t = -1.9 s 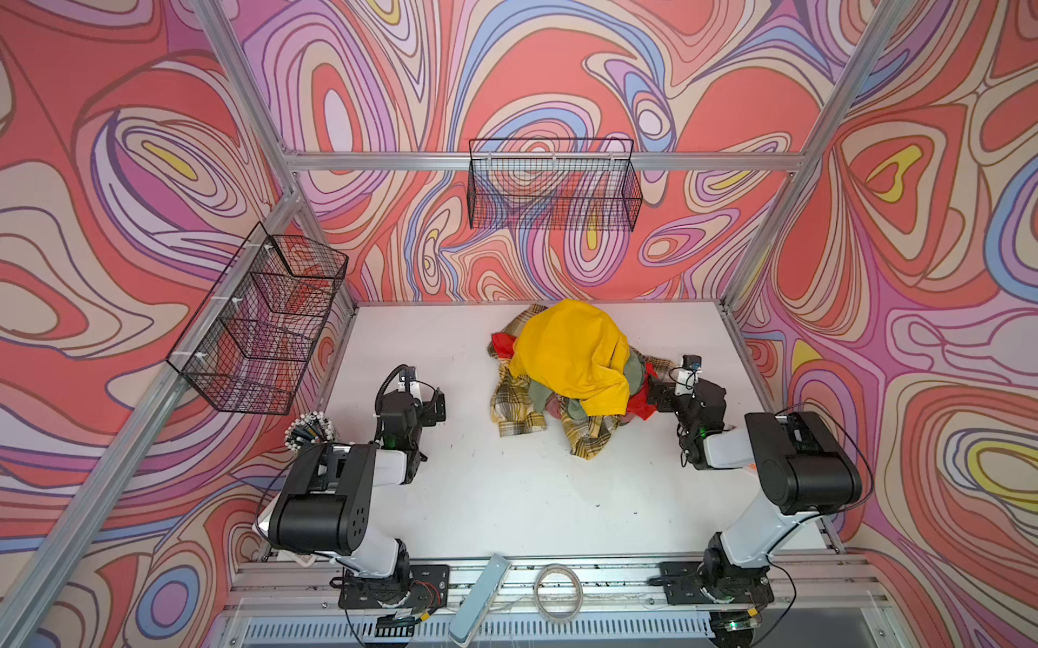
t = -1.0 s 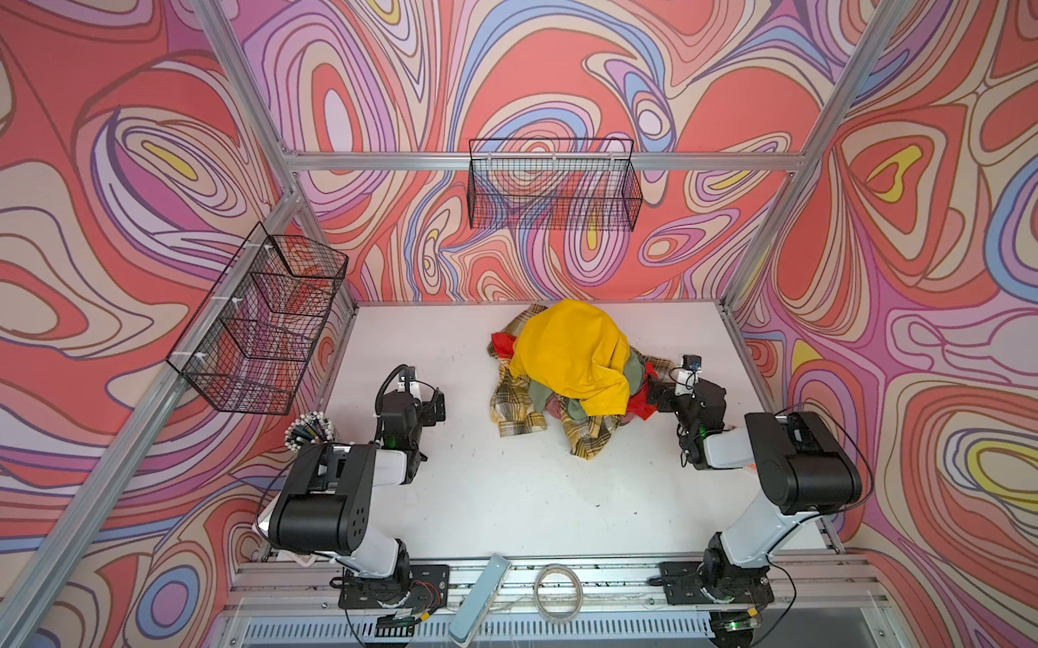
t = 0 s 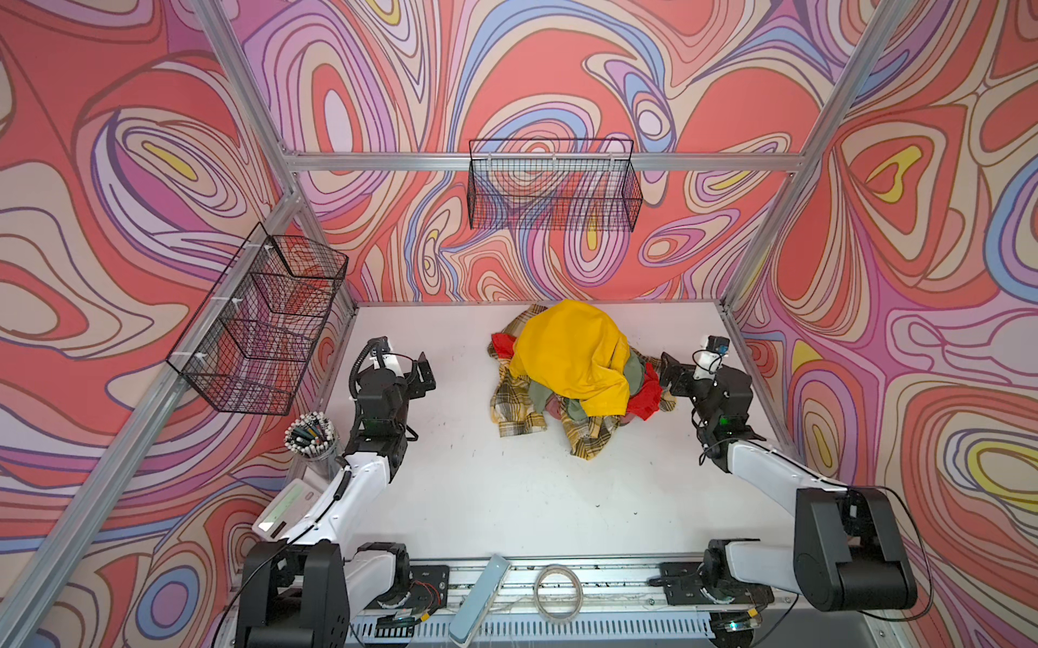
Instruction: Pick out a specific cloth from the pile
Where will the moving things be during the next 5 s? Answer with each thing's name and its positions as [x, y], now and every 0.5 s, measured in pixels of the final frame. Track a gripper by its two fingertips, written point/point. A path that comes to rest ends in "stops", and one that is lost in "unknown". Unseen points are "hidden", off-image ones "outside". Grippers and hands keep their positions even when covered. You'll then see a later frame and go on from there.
robot's left gripper: [381, 363]/[424, 355] [444, 386]/[485, 388] [454, 408]/[493, 409] [445, 408]/[487, 408] [446, 411]/[488, 411] [454, 412]/[493, 416] [511, 410]/[543, 424] [554, 429]/[578, 443] [568, 419]/[587, 428] [576, 419]/[577, 419] [578, 417]/[579, 418]
robot's right gripper: [663, 355]/[698, 358] [653, 364]/[680, 362] [587, 427]/[611, 415] [570, 458]/[597, 446] [571, 438]/[587, 433] [579, 424]/[579, 424] [580, 411]/[580, 411] [574, 406]/[574, 406] [575, 407]/[575, 407] [576, 404]/[594, 405] [580, 393]/[601, 397]

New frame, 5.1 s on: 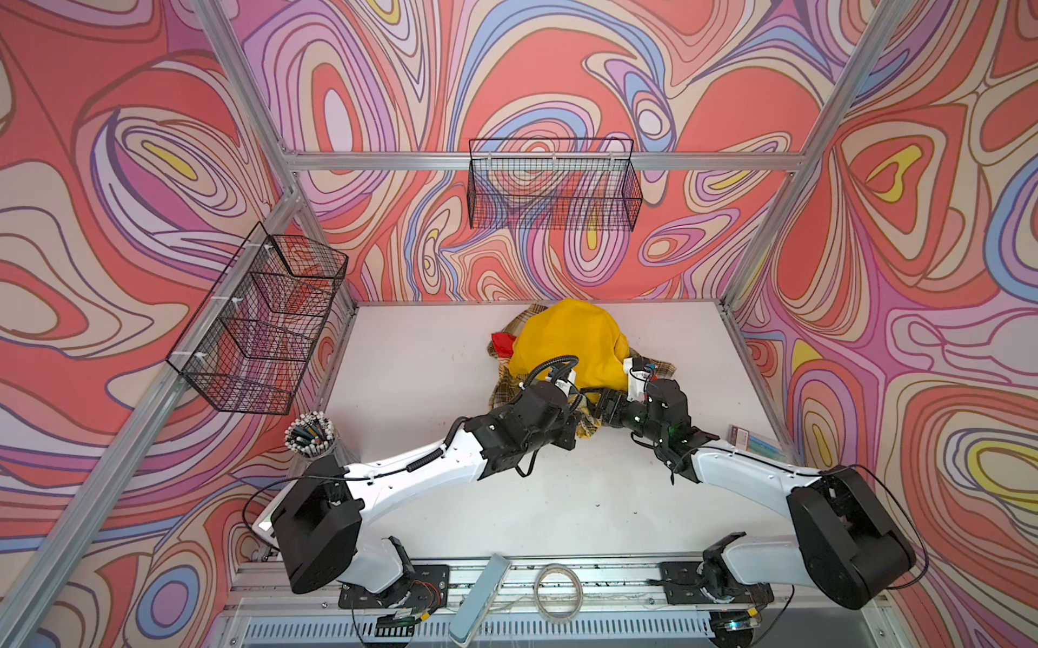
yellow plaid cloth: [560, 399] [560, 395] [547, 398] [525, 405] [531, 381] [529, 380] [520, 383] [507, 387] [502, 396] [494, 408] [490, 406]
plain yellow cloth: [573, 347] [576, 344] [586, 344] [600, 345] [601, 348] [602, 350] [602, 358] [603, 361] [602, 361] [594, 360] [593, 361]
dusty pink cloth: hidden [590, 410] [587, 415] [582, 423] [585, 428] [587, 433] [586, 444] [579, 458] stops
grey-green cloth: hidden hidden hidden [607, 379] [604, 380] [603, 382] [593, 369] [579, 348] [575, 345] [561, 337] [561, 338]
robot's left gripper: [577, 416]/[578, 416] [583, 403]/[584, 403] [590, 370]/[591, 371] [589, 332]/[590, 332] [558, 269]/[560, 270] [550, 266]/[552, 267] [541, 247]/[543, 249] [520, 236]/[521, 237] [535, 263]/[536, 264] [481, 281]/[482, 282] [454, 290]/[456, 290]
robot's right gripper: [582, 391]/[604, 397] [587, 387]/[609, 393] [593, 371]/[616, 378] [600, 375]/[625, 383] [603, 381]/[629, 391] [604, 383]/[630, 394] [605, 383]/[632, 394] [607, 387]/[636, 398] [607, 389]/[638, 394] [565, 433]/[597, 421] [582, 455]/[582, 455]

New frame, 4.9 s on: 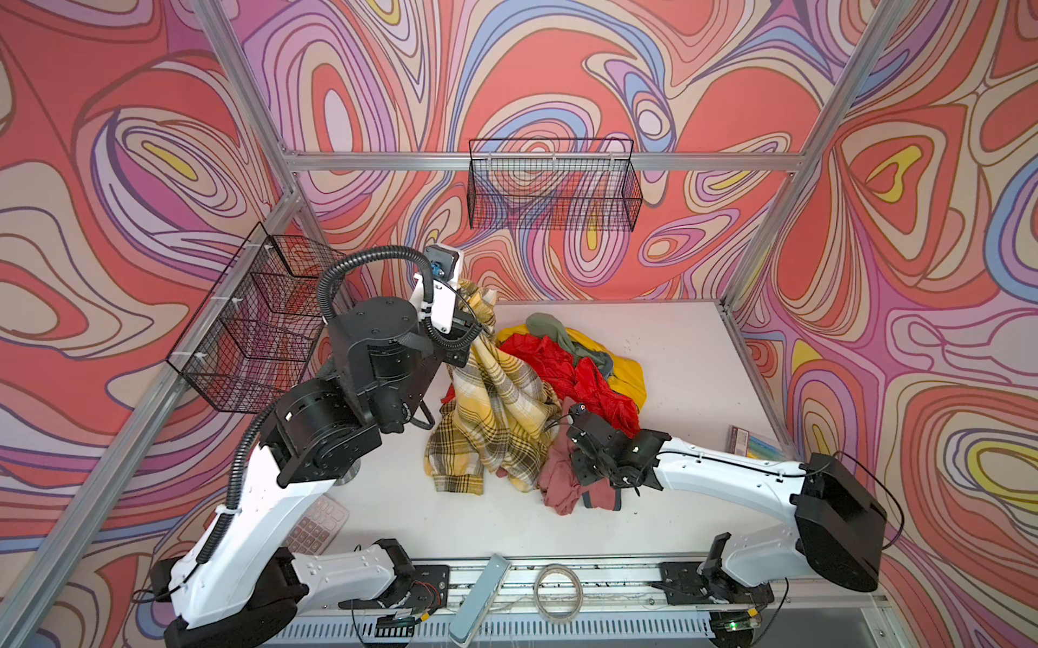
yellow plaid cloth: [490, 407] [493, 404] [493, 405] [491, 410] [487, 415] [484, 415] [482, 399] [479, 383] [472, 375] [478, 380] [482, 379]
red cloth: [568, 377] [563, 373] [558, 374] [553, 374] stops
dusty pink cloth: [574, 460] [581, 412] [573, 415] [565, 424] [562, 429] [560, 429] [552, 433] [548, 435] stops
robot's left gripper: [457, 289]/[459, 290] [451, 272]/[453, 272] [473, 200]/[476, 201] [491, 240]/[493, 241] [465, 247]/[467, 248] [467, 264]/[469, 265] [404, 299]/[422, 301] [416, 356]/[465, 366] [456, 351]/[504, 368] [483, 322]/[523, 332] [504, 321]/[507, 322]
robot's right gripper: [579, 460]/[584, 457] [594, 369]/[597, 368] [572, 380]/[603, 373] [519, 379]/[546, 355] [486, 406]/[505, 378] [465, 389]/[468, 385] [477, 337]/[477, 337] [495, 282]/[495, 282] [474, 282]/[474, 282] [487, 291]/[487, 291] [516, 304]/[526, 301]

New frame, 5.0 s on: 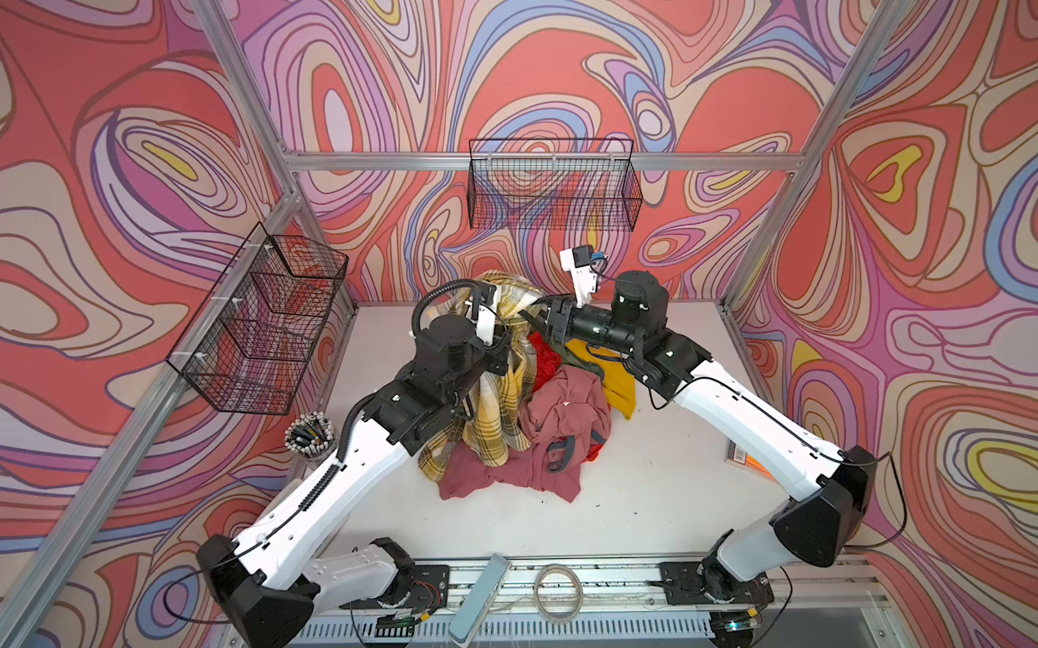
yellow plaid cloth: [482, 379] [464, 366] [436, 354] [421, 350] [412, 348] [403, 350] [426, 398] [446, 449] [445, 460] [434, 418] [420, 374]
plain yellow cloth: [602, 373] [590, 363] [582, 347] [590, 341] [597, 334] [597, 317] stops
red cloth: [547, 373] [539, 366] [530, 359] [528, 354] [529, 347] [536, 339] stops
dusty pink cloth: [543, 437] [537, 444] [543, 434] [558, 416] [569, 398] [593, 377] stops
grey-green cloth: [558, 340] [547, 330] [552, 328] [559, 324] [566, 320] [582, 304] stops
robot's left gripper: [501, 319]/[504, 320] [455, 309]/[459, 309] [393, 295]/[397, 296] [397, 292]/[401, 293] [408, 288]/[412, 289] [399, 292]/[402, 293] [435, 349]/[438, 350] [431, 395]/[433, 394] [434, 411]/[436, 410] [409, 359]/[412, 358] [388, 321]/[391, 321]
robot's right gripper: [517, 305]/[528, 302] [526, 379]/[545, 364] [495, 464]/[505, 443] [519, 442]/[524, 437] [545, 408]/[552, 404] [571, 381]/[579, 380] [571, 385]/[587, 382] [567, 380]/[586, 377] [565, 376]/[586, 372] [569, 366]/[590, 363] [558, 367]/[578, 362]

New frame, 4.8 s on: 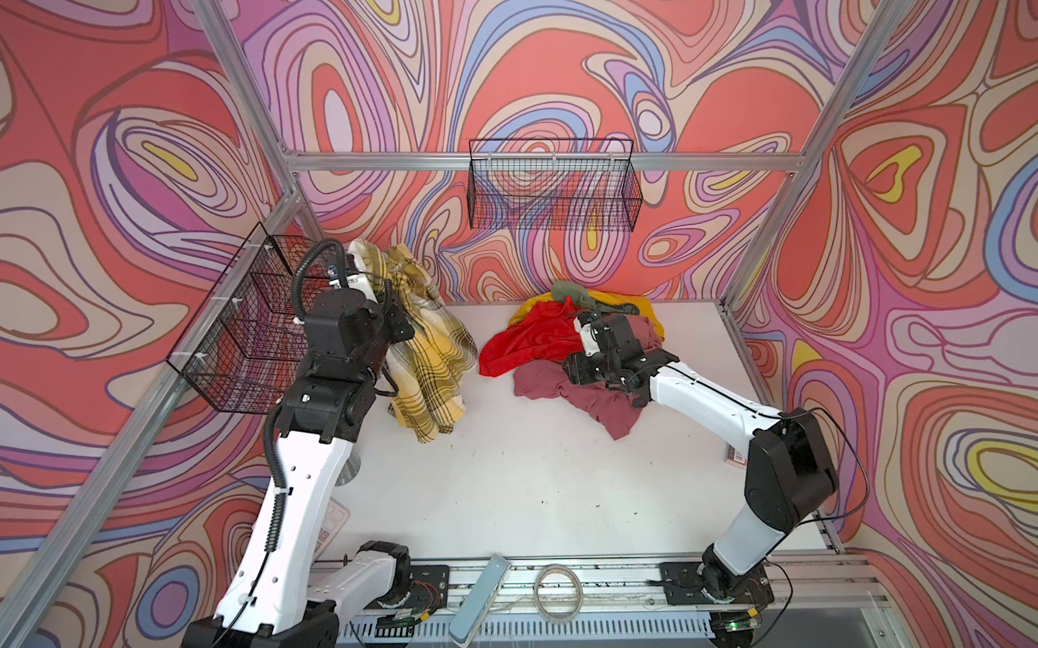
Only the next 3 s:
yellow plaid cloth: [415, 340] [428, 442] [431, 447] [434, 452] [433, 450] stops
robot's left gripper: [388, 296]/[391, 296] [410, 391]/[413, 390] [417, 409]/[419, 408] [409, 416]/[420, 413] [380, 401]/[424, 387] [377, 422]/[424, 415] [378, 425]/[423, 420]
robot's right gripper: [563, 366]/[584, 361] [552, 370]/[572, 364] [555, 377]/[575, 370] [583, 385]/[608, 377] [616, 389]/[649, 381] [644, 396]/[678, 393] [649, 381]/[682, 381]

